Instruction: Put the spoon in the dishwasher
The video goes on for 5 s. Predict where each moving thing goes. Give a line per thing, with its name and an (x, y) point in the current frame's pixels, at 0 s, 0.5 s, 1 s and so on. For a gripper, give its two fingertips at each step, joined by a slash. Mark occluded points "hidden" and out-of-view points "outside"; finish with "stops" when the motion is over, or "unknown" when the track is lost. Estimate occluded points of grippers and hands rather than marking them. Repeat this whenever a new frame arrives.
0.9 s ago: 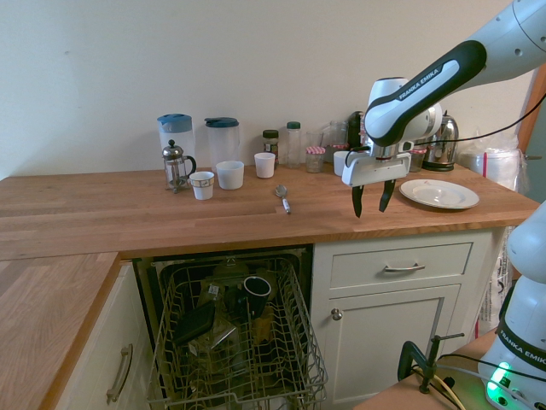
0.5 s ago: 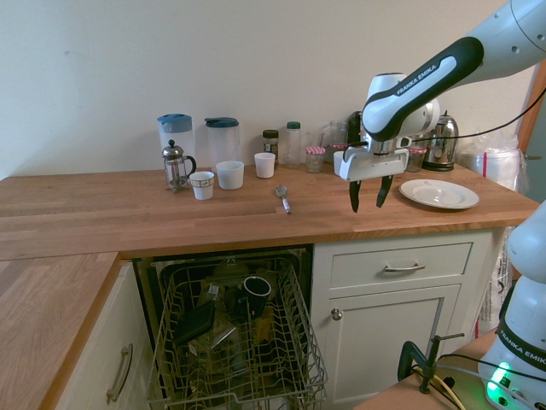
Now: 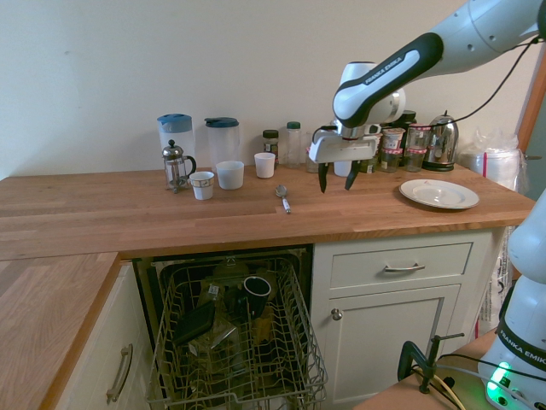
metal spoon with white handle: (284, 198) (284, 198) (284, 198) (284, 198) (284, 198) (285, 198) (283, 189) (288, 179) (290, 210) (291, 234) (282, 263)
white robot gripper with black fingers: (323, 193)/(347, 190) (285, 194)/(310, 193) (273, 200)/(298, 199) (274, 201)/(297, 200) (278, 201)/(292, 201) (283, 199)/(289, 199) (282, 191)/(287, 191) (286, 181)/(291, 181) (287, 212)/(293, 212) (288, 236)/(294, 236) (279, 264)/(285, 264)

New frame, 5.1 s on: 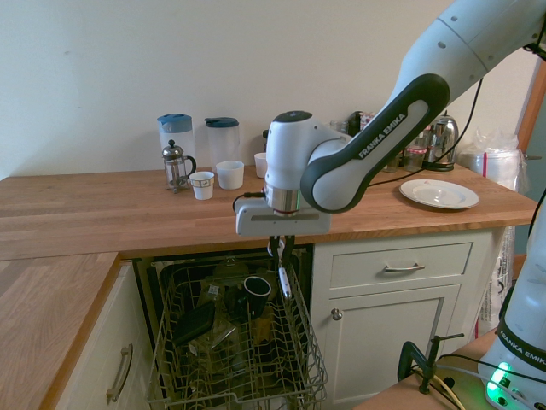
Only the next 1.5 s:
metal spoon with white handle: (281, 267) (277, 311) (274, 355) (272, 355)
white robot gripper with black fingers: (278, 268)/(284, 268) (274, 312)/(280, 311) (270, 355)/(276, 354) (266, 355)/(277, 354)

